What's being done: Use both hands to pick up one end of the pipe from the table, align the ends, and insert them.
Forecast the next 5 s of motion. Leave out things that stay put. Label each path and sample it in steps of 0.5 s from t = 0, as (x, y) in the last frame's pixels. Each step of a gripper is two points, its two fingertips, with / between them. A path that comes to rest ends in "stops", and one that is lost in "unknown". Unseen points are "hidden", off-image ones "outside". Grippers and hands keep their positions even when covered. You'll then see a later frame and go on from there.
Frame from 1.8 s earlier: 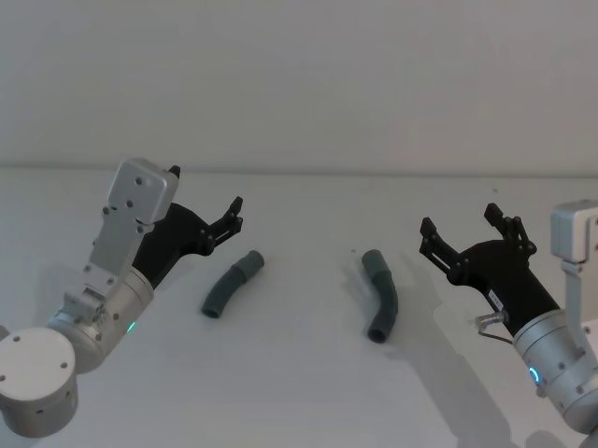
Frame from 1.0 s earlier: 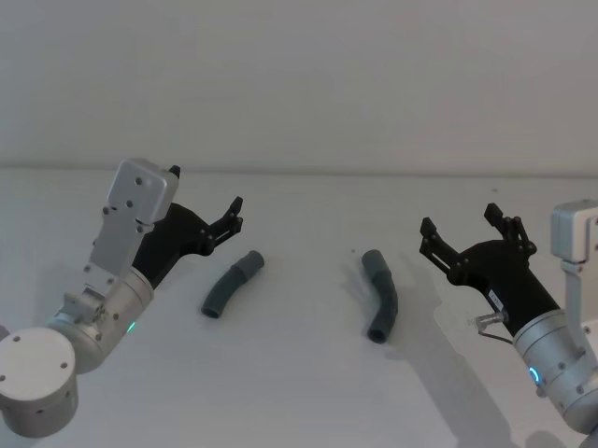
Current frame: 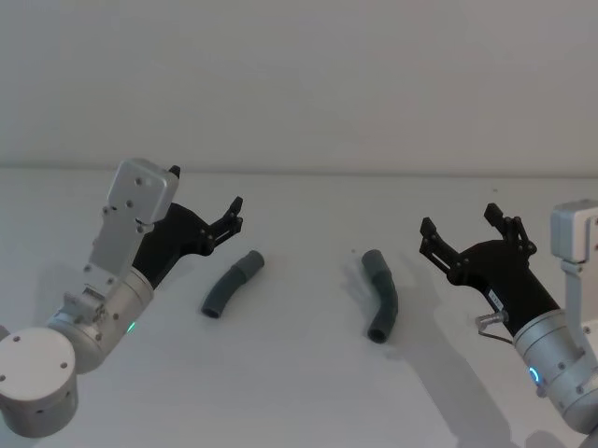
robot's left gripper: (180, 170)/(238, 202) (179, 170)/(238, 202) (181, 187)/(238, 220) (188, 206)/(240, 242) (196, 213)/(245, 251) (203, 223)/(250, 261) (208, 233)/(254, 269) (208, 237)/(254, 272) (211, 242)/(257, 276) (212, 247)/(258, 279) (214, 249)/(259, 280)

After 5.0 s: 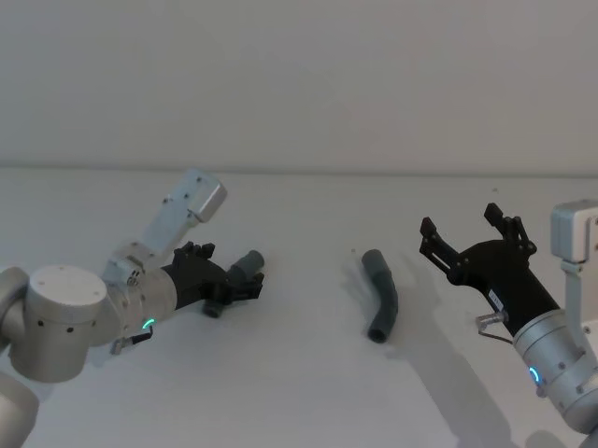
robot's left gripper: (214, 249)/(259, 280) (216, 251)/(260, 281) (219, 252)/(263, 282) (227, 257)/(258, 278) (231, 260)/(254, 275) stops
robot's right gripper: (427, 219)/(490, 204) (427, 219)/(490, 204) (427, 219)/(490, 204) (427, 219)/(490, 204) (427, 219)/(490, 204) (427, 219)/(490, 204) (409, 216)/(472, 199) (382, 221)/(443, 201) (365, 259)/(424, 235) (366, 272)/(425, 253) (369, 279)/(427, 264)

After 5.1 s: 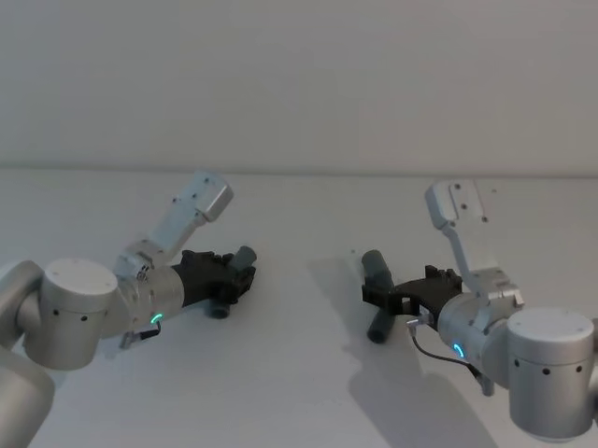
gray hose with white connector: (234, 277) (234, 277) (234, 277) (234, 277) (234, 277) (234, 277) (234, 277) (234, 267) (240, 232) (250, 223) (251, 230)
gray corrugated hose: (382, 295) (382, 295) (382, 295) (382, 295) (388, 293) (392, 293) (396, 292) (396, 274) (414, 245) (431, 230) (433, 239)
robot's left gripper: (234, 262)/(250, 273) (234, 262)/(250, 273) (234, 262)/(250, 273) (234, 262)/(250, 274) (234, 262)/(250, 274) (234, 262)/(250, 273) (234, 262)/(250, 274) (236, 251)/(252, 263) (246, 216)/(262, 230) (261, 204)/(275, 221) (263, 215)/(274, 234)
robot's right gripper: (369, 280)/(427, 266) (373, 283)/(430, 272) (374, 288)/(431, 279) (374, 292)/(432, 283) (383, 292)/(421, 286) (395, 291)/(409, 289) (398, 291)/(407, 290) (398, 272)/(406, 271) (414, 244)/(421, 242) (432, 225)/(439, 222) (435, 235)/(441, 230)

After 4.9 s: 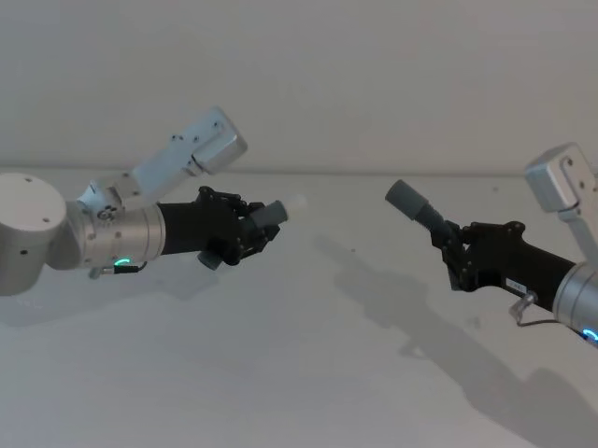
gray hose with white connector: (250, 228) (253, 239) (258, 253) (268, 275) (270, 283) (272, 282) stops
gray corrugated hose: (434, 231) (429, 268) (425, 301) (420, 316) (416, 317) (414, 308) (414, 300) (415, 299) (412, 298) stops
robot's left gripper: (263, 212)/(274, 231) (264, 225)/(273, 245) (277, 242)/(283, 263) (291, 267)/(294, 289) (293, 276)/(295, 298) (296, 273)/(297, 295) (296, 271)/(296, 293) (297, 267)/(298, 289) (299, 267)/(299, 289) (297, 272)/(298, 293) (294, 270)/(294, 291)
robot's right gripper: (435, 230)/(442, 225) (434, 265)/(439, 258) (432, 306)/(435, 297) (427, 320)/(429, 310) (421, 321)/(424, 311) (419, 310)/(422, 301) (420, 302)/(422, 293) (420, 301)/(423, 292) (417, 302)/(420, 293) (415, 298)/(418, 290) (415, 305)/(418, 296)

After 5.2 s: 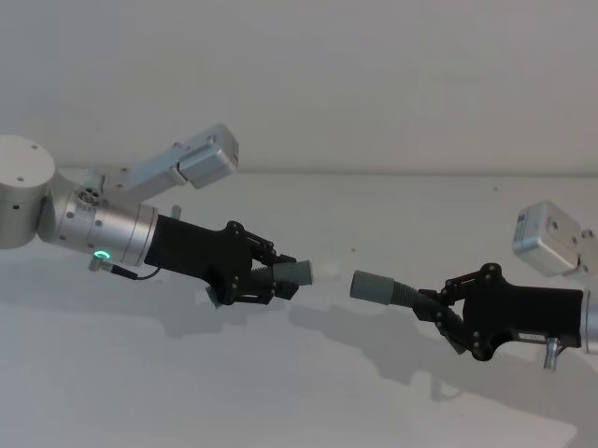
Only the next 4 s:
gray hose with white connector: (270, 277) (272, 279) (275, 281) (278, 282) (282, 285) (287, 289) (286, 292) stops
robot's left gripper: (294, 269)/(295, 291) (296, 271)/(296, 293) (298, 273)/(298, 295) (301, 275)/(302, 297) (304, 278)/(305, 299) (311, 280)/(311, 302) (310, 283)/(310, 305) stops

